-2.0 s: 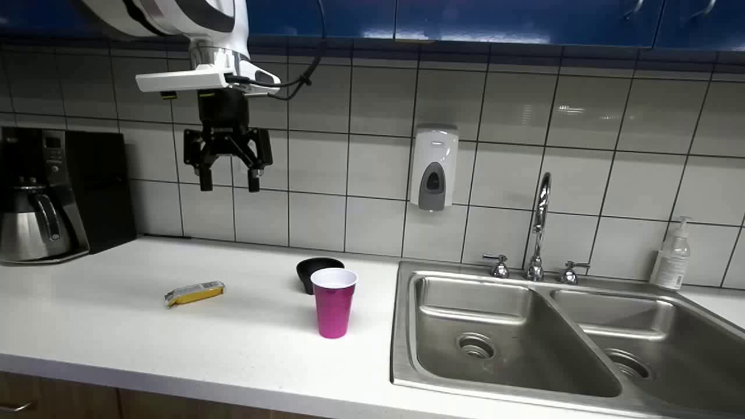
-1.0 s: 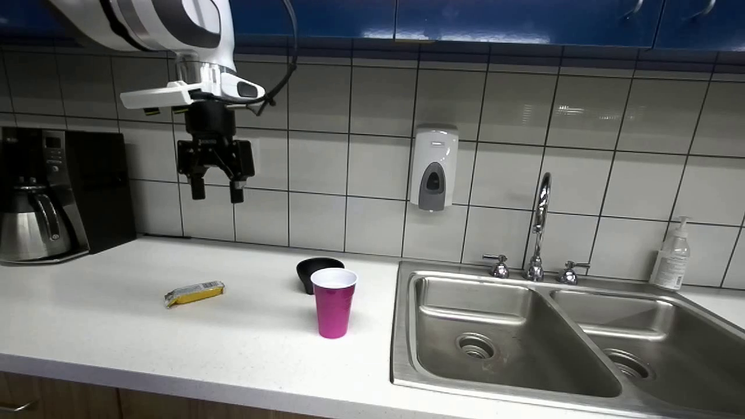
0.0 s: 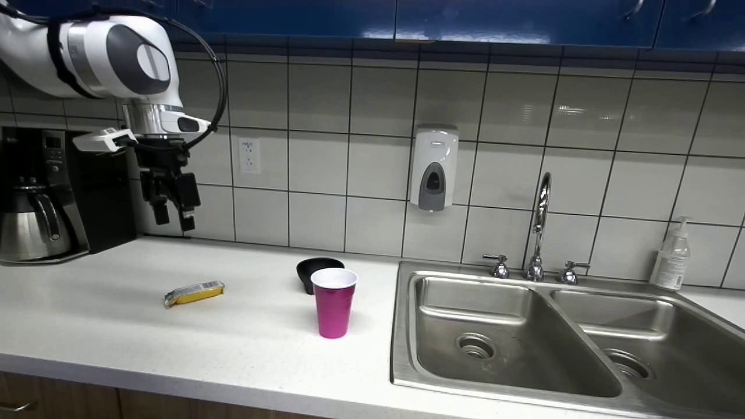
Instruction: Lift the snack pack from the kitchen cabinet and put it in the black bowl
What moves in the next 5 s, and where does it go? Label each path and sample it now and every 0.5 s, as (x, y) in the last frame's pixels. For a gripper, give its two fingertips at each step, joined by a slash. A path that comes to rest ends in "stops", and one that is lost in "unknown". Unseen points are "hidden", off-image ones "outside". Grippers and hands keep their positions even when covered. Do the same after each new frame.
yellow and silver snack pack: (194, 293) (194, 293) (194, 293) (194, 293) (194, 293) (194, 293) (194, 293) (194, 293) (196, 292) (197, 280) (202, 257)
gripper: (190, 229)/(164, 224) (186, 241)/(166, 233) (192, 250)/(178, 241) (190, 262)/(179, 253) (196, 274)/(185, 264) (198, 283)/(187, 273) (200, 291)/(190, 281) (201, 298)/(192, 290) (201, 298)/(196, 294) (202, 287)/(197, 283) (204, 263)/(199, 258)

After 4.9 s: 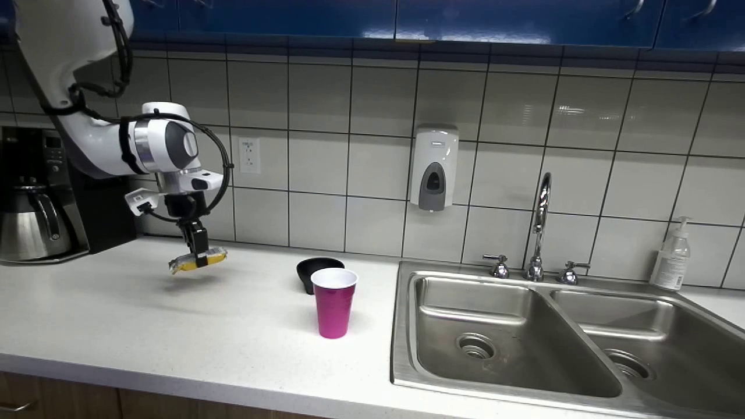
yellow and silver snack pack: (198, 260) (232, 242) (258, 237) (281, 238) (304, 240) (310, 250) (313, 258) (315, 267) stops
gripper: (203, 266)/(198, 261) (231, 245)/(223, 241) (279, 235)/(269, 232) (297, 234)/(286, 231) (313, 245)/(302, 242) (319, 256)/(308, 253) (321, 263)/(310, 261) (325, 267)/(309, 264) (329, 263)/(305, 259) (327, 255)/(303, 251) (308, 246)/(283, 241)

